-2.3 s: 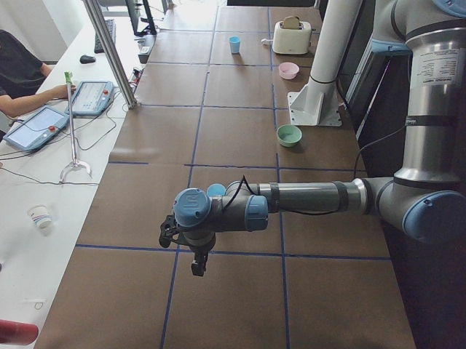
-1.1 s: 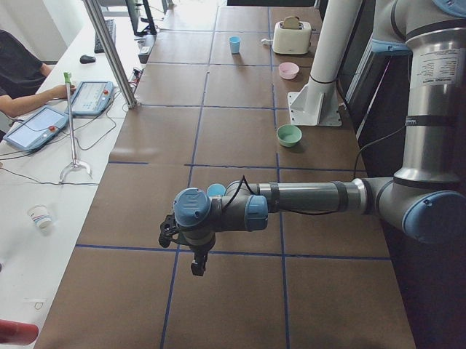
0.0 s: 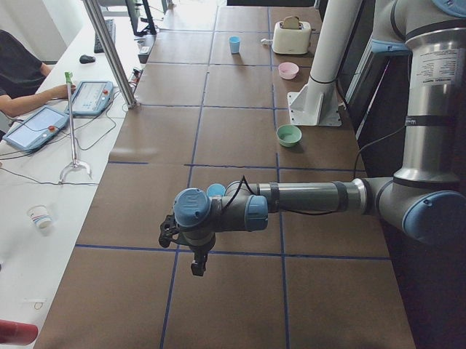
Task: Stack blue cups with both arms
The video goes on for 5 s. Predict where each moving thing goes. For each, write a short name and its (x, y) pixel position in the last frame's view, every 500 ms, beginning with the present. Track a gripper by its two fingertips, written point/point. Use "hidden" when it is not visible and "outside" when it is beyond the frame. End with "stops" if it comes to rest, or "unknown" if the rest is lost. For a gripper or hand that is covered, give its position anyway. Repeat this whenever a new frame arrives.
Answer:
robot's left gripper: (204, 269)/(210, 241) (204, 269)/(210, 241) (203, 268)/(210, 240) (203, 267)/(209, 240) (197, 247)/(204, 222) (202, 220)/(207, 198) (214, 211)/(217, 190) (217, 214)/(220, 194) (217, 209)/(218, 198) (217, 187)/(217, 186) (212, 155)/(212, 154)
robot's right gripper: (228, 1)/outside (227, 18)/(228, 13) (233, 31)/(235, 26) (236, 36)/(237, 30) stops

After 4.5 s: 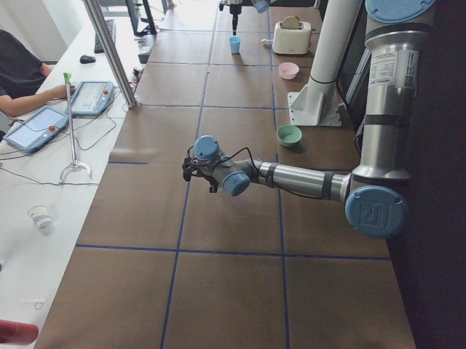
light blue cup: hidden hidden hidden (224, 108) (227, 105) (232, 100) stops
light blue cup: (234, 45) (234, 45) (234, 45) (234, 45) (233, 43) (230, 41) (226, 36) (223, 33) (222, 32) (222, 32) (221, 37)
robot's left gripper: (216, 186)/(217, 185) (212, 154)/(212, 154) (218, 132)/(218, 131) (224, 118)/(224, 117) (231, 112)/(231, 111) (233, 104)/(233, 104) (234, 102)/(234, 101) (233, 104)/(233, 104) (234, 105)/(234, 101) (233, 101)/(234, 88) (233, 105)/(234, 91)
robot's right gripper: (235, 36)/(236, 30) (235, 37)/(236, 31) (234, 40)/(236, 34) (236, 43)/(237, 38) (236, 44)/(236, 42) (232, 40)/(232, 40) (226, 34)/(226, 34) (225, 32)/(225, 32) (224, 31)/(225, 31) (224, 31)/(224, 30) (222, 41)/(223, 41)

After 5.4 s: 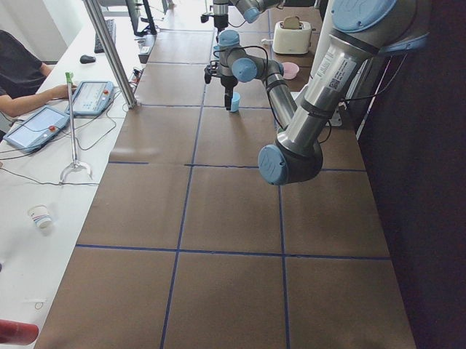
light blue cup: (221, 43) (227, 61) (232, 75) (234, 84) (233, 90) (232, 97) stops
robot's left gripper: (229, 110)/(231, 96) (218, 126)/(222, 113) (202, 148)/(211, 134) (190, 167)/(200, 152) (178, 185)/(191, 168) (174, 191)/(187, 174) (170, 202)/(184, 183) (175, 233)/(187, 209) (203, 259)/(209, 232) (207, 261)/(212, 234) (209, 263)/(214, 236)
robot's right gripper: (222, 54)/(222, 54) (225, 63)/(225, 62) (234, 75)/(234, 74) (235, 82)/(235, 81) (234, 84)/(234, 84) (234, 85)/(234, 82) (227, 80)/(230, 72) (217, 55)/(217, 47) (214, 28)/(212, 21) (219, 11)/(218, 6) (227, 5)/(227, 1)

